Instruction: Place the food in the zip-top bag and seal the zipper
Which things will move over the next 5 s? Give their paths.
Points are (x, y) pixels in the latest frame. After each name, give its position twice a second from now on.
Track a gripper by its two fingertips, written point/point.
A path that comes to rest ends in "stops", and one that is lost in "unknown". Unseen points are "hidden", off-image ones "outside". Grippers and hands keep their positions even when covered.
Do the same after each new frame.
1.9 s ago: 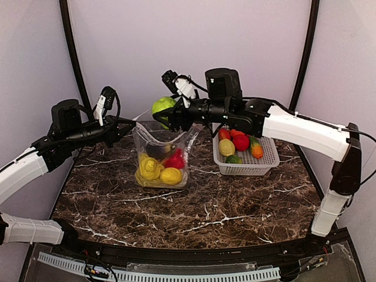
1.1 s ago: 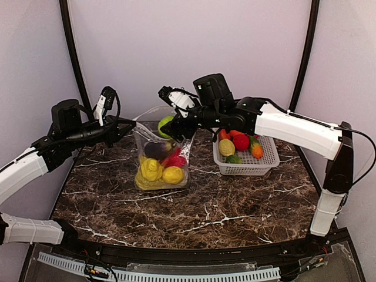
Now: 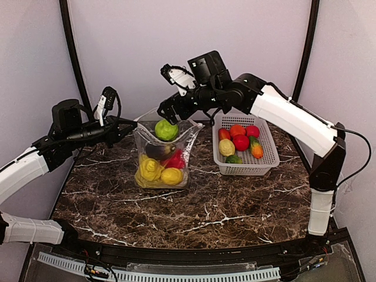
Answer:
bright green guava: (166, 130) (168, 131) (181, 141) (185, 144) stops
pale yellow wrinkled fruit: (227, 147) (227, 147) (227, 147) (227, 147) (227, 147) (227, 147) (227, 147) (227, 147) (228, 147) (229, 145) (236, 124)
right gripper: (158, 111)/(173, 124) (157, 124)/(170, 136) (170, 124)/(182, 140) (177, 120)/(190, 132) (206, 114)/(216, 124) (224, 130)/(230, 137) (223, 142)/(228, 148) (222, 146)/(229, 149) (222, 147)/(232, 147) (223, 146)/(236, 144) (230, 124)/(240, 129)

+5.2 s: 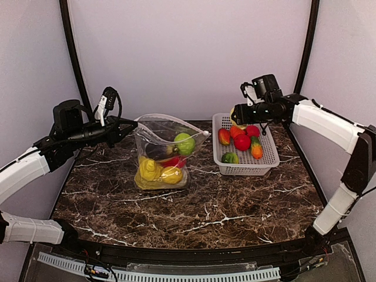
pale yellow wrinkled fruit: (239, 118) (205, 103) (174, 114) (166, 127) (161, 130) (155, 134) (151, 137) stops
dark green fruit: (230, 159) (239, 156) stops
right gripper: (232, 116)/(241, 123) (199, 106)/(212, 100) (170, 118)/(182, 110) (161, 130)/(174, 122) (159, 132)/(171, 125) (157, 133)/(167, 127) (157, 135)/(165, 129) (156, 134)/(163, 130) (155, 133)/(162, 129) (180, 126)/(186, 123) (212, 132)/(216, 130)

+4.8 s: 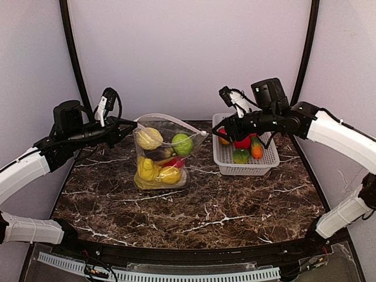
clear zip-top bag: (166, 150) (166, 150) (165, 150) (165, 150) (165, 150) (165, 150) (163, 152) (162, 154) (160, 156) stops
pale yellow wrinkled fruit: (149, 139) (149, 139) (149, 139) (149, 139) (149, 139) (146, 141) (144, 147) (142, 151) (140, 154) stops
left gripper: (137, 123)/(137, 126) (137, 123)/(137, 126) (138, 124)/(138, 126) (138, 124)/(138, 126) (138, 124)/(138, 126) (131, 119)/(138, 126) (140, 104)/(149, 115) (181, 118)/(187, 131) (193, 128)/(195, 135) (194, 128)/(196, 134) (196, 130)/(197, 133)
right gripper: (212, 131)/(217, 129) (210, 135)/(214, 132) (206, 136)/(209, 133) (203, 137)/(205, 135) (203, 136)/(204, 134) (203, 136)/(203, 134) (201, 137)/(201, 135) (198, 137)/(199, 135) (197, 138)/(197, 136) stops

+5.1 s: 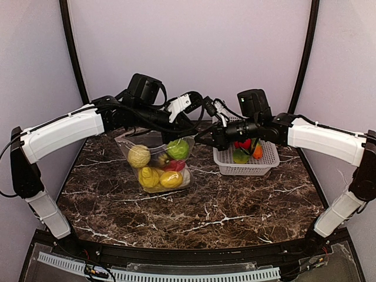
clear zip-top bag: (159, 157) (158, 158) (157, 159) (157, 160) (157, 160) (158, 160) (160, 159) (164, 159) (167, 159) (168, 163) (168, 164)
bright green guava: (177, 149) (177, 150) (177, 151) (177, 152) (177, 153) (178, 153) (181, 151) (186, 150) (189, 150) (190, 155) (191, 156)
pale yellow wrinkled fruit: (139, 156) (138, 158) (137, 159) (137, 161) (137, 161) (138, 160) (140, 159) (145, 160) (148, 161) (149, 166) (150, 168)
left gripper: (197, 131)/(197, 133) (197, 131)/(197, 134) (195, 133)/(195, 135) (194, 133)/(194, 136) (194, 134)/(194, 136) (194, 133)/(194, 135) (192, 131)/(192, 134) (187, 130)/(187, 133) (175, 135)/(175, 137) (169, 141)/(169, 144) (171, 142)/(171, 145)
right gripper: (194, 139)/(195, 137) (194, 140)/(195, 138) (194, 141)/(194, 138) (193, 141)/(194, 139) (194, 140)/(195, 138) (195, 138)/(196, 135) (198, 136)/(199, 133) (203, 133)/(204, 131) (206, 133)/(207, 130) (205, 134)/(207, 131) (199, 139)/(202, 135)

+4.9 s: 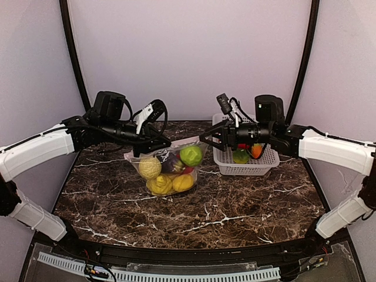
clear zip-top bag: (168, 164) (168, 164) (171, 163) (175, 162) (180, 159) (185, 157) (189, 155) (192, 154) (193, 153) (193, 154) (192, 163)
bright green guava: (191, 156) (192, 156) (194, 154) (198, 152) (203, 150) (208, 148) (212, 146) (215, 145) (216, 146) (216, 147) (216, 158)
pale yellow wrinkled fruit: (150, 167) (150, 168) (153, 166) (156, 164) (161, 160) (167, 157) (171, 155) (174, 152) (175, 151) (175, 151) (174, 163)
left gripper: (171, 142)/(171, 145) (170, 143)/(170, 145) (171, 141)/(171, 143) (171, 139)/(171, 142) (170, 138)/(170, 140) (168, 136)/(168, 138) (166, 135)/(166, 137) (164, 133)/(164, 135) (162, 132)/(162, 134) (160, 131)/(161, 134) (152, 122)/(159, 135)
right gripper: (199, 139)/(203, 135) (196, 140)/(199, 137) (198, 137)/(200, 135) (202, 135)/(202, 132) (207, 132)/(207, 130) (212, 129)/(212, 128) (217, 128)/(217, 126) (220, 127)/(221, 125) (222, 128)/(223, 126) (222, 129)/(223, 127) (219, 137)/(224, 132)

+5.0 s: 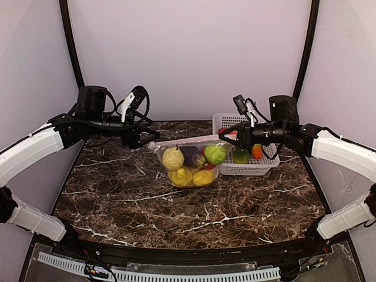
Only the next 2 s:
clear zip-top bag: (192, 160) (205, 210) (207, 217) stops
bright green guava: (215, 154) (229, 217) (231, 226) stops
pale yellow wrinkled fruit: (173, 159) (187, 228) (189, 238) stops
left gripper: (153, 122)/(160, 135) (137, 130)/(145, 135) (117, 138)/(121, 143) (95, 142)/(98, 153) (91, 147)/(94, 161)
right gripper: (219, 137)/(223, 132) (224, 138)/(233, 134) (247, 137)/(256, 133) (276, 146)/(282, 138) (288, 160)/(289, 146)

